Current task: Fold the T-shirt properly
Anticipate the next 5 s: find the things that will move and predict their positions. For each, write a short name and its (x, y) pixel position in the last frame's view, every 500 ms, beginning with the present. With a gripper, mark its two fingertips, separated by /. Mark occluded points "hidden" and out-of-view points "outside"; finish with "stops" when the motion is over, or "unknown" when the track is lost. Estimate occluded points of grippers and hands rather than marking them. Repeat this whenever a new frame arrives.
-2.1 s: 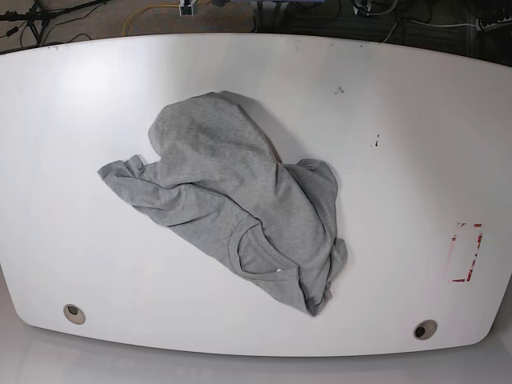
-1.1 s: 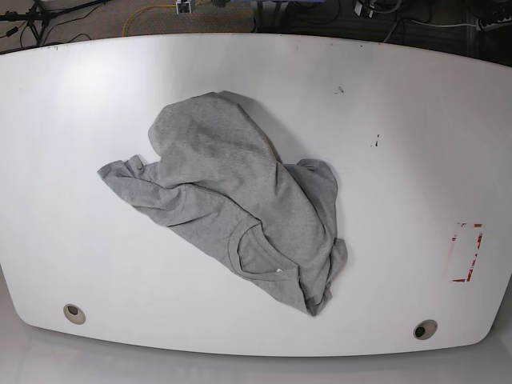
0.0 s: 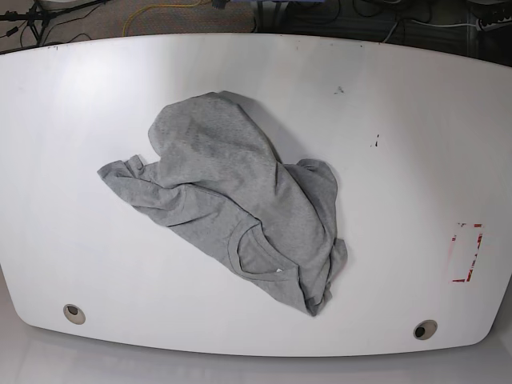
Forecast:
robot's left gripper: outside outside outside outside outside outside (391, 3)/outside (397, 15)/(370, 5) (398, 22)/(370, 11) (411, 40)/(383, 30) (420, 76)/(391, 68)
robot's right gripper: outside outside outside outside outside outside outside outside outside/(157, 2) (185, 10)/(152, 15) (187, 24)/(154, 28)

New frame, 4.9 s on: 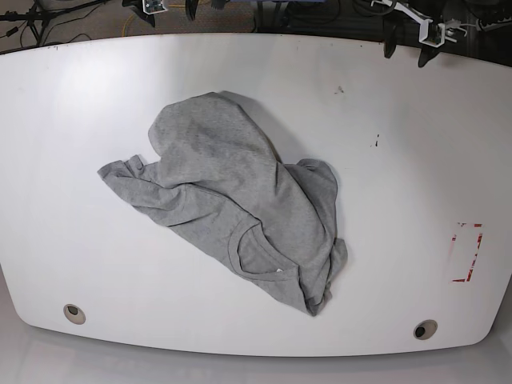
robot's left gripper: (420, 69)/(391, 61) (418, 100)/(388, 91) (419, 112)/(388, 103) (419, 115)/(389, 106) (421, 121)/(390, 112) stops
robot's right gripper: (187, 21)/(154, 25) (193, 43)/(159, 48) (191, 64)/(158, 68) (192, 88)/(159, 92) (211, 106)/(179, 113) (211, 127)/(179, 134) (206, 128)/(175, 134) (238, 156)/(207, 167) (246, 160)/(216, 171) (253, 163)/(224, 174) (261, 163)/(232, 175)

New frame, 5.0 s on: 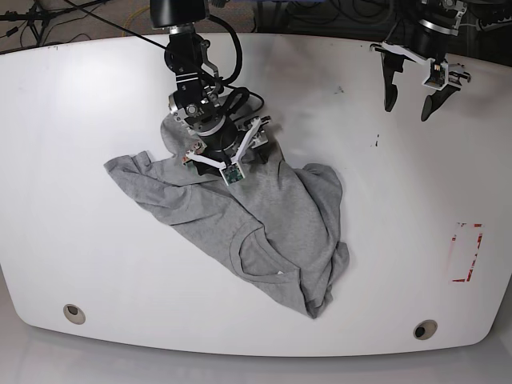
grey T-shirt: (245, 199) (243, 200) (242, 202) (243, 203) (244, 203) (244, 203) (245, 205) (247, 208) (246, 209) (251, 213) (251, 212)
robot's left gripper: (423, 122)/(392, 114) (423, 123)/(392, 115) (424, 130)/(392, 122) (424, 134)/(392, 127) (423, 137)/(392, 130) (414, 162)/(383, 154) (400, 172)/(367, 164) (388, 191)/(356, 182) (380, 197)/(349, 189) (375, 196)/(345, 188) (352, 206)/(323, 198)
robot's right gripper: (261, 163)/(232, 175) (251, 165)/(235, 172) (242, 175)/(238, 177) (242, 181)/(239, 183) (239, 190)/(235, 192) (236, 205)/(232, 206) (232, 208)/(228, 209) (232, 223)/(228, 225) (232, 227)/(228, 229) (232, 238)/(228, 240) (232, 233)/(228, 234)

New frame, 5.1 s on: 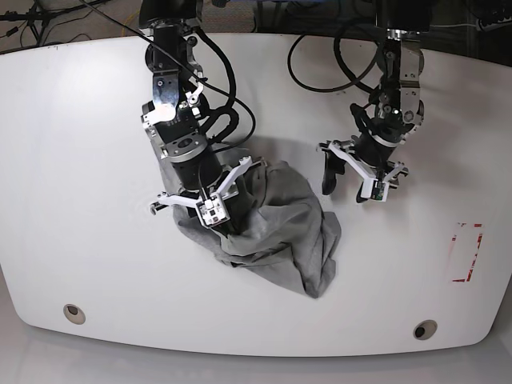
grey T-shirt: (250, 212) (250, 212) (243, 211) (235, 210) (228, 210) stops
robot's left gripper: (357, 206)/(328, 199) (358, 212)/(330, 207) (353, 214)/(325, 208) (352, 217)/(325, 211) (351, 235)/(324, 230) (357, 249)/(330, 246) (350, 251)/(325, 248) (347, 250)/(322, 247) (347, 248)/(321, 245) (341, 250)/(315, 247) (328, 250)/(303, 246)
robot's right gripper: (232, 233)/(228, 235) (233, 232)/(229, 234) (224, 231)/(220, 232) (191, 225)/(187, 226) (191, 227)/(187, 228) (191, 226)/(187, 227) (189, 222)/(185, 223) stops

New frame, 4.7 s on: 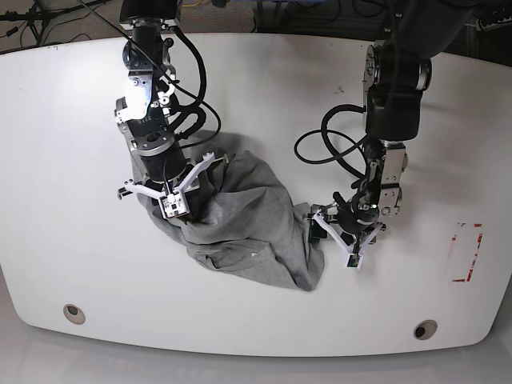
grey T-shirt: (226, 208) (224, 207) (223, 206) (222, 205) (222, 205) (222, 205) (223, 206) (231, 213) (234, 219) (231, 220) (229, 221)
robot's left gripper: (339, 250)/(313, 247) (320, 248)/(295, 243) (320, 248)/(295, 243) (325, 260)/(300, 255) (309, 243)/(300, 241) (302, 235)/(301, 235) (314, 237)/(306, 235) (346, 266)/(343, 265) (358, 278)/(357, 278) (398, 306)/(398, 305) (420, 296)/(406, 295)
robot's right gripper: (191, 220)/(187, 221) (192, 220)/(188, 221) (193, 217)/(189, 218) (194, 217)/(190, 218) (194, 216)/(191, 217) (194, 217)/(191, 218) (195, 216)/(191, 218) (194, 223)/(190, 224) (190, 242)/(186, 243) (186, 248)/(182, 249) (184, 244)/(180, 245)

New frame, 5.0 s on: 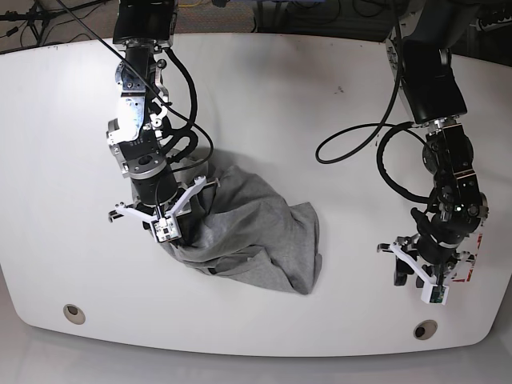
grey T-shirt: (229, 221) (228, 220) (227, 219) (226, 217) (226, 216) (225, 215) (220, 212) (224, 210) (229, 209) stops
robot's left gripper: (420, 296)/(406, 295) (398, 284)/(371, 279) (343, 273)/(309, 260) (318, 256)/(286, 244) (312, 253)/(283, 246) (305, 237)/(276, 229) (270, 224)/(259, 219) (298, 216)/(289, 212) (308, 218)/(299, 215) (311, 213)/(302, 209) (311, 214)/(302, 210)
robot's right gripper: (184, 244)/(180, 245) (183, 245)/(179, 246) (189, 236)/(170, 241) (186, 227)/(162, 233) (189, 227)/(160, 234) (184, 229)/(151, 236) (187, 227)/(155, 234) (187, 188)/(157, 195) (186, 200)/(155, 206) (185, 213)/(153, 219) (218, 216)/(189, 228)

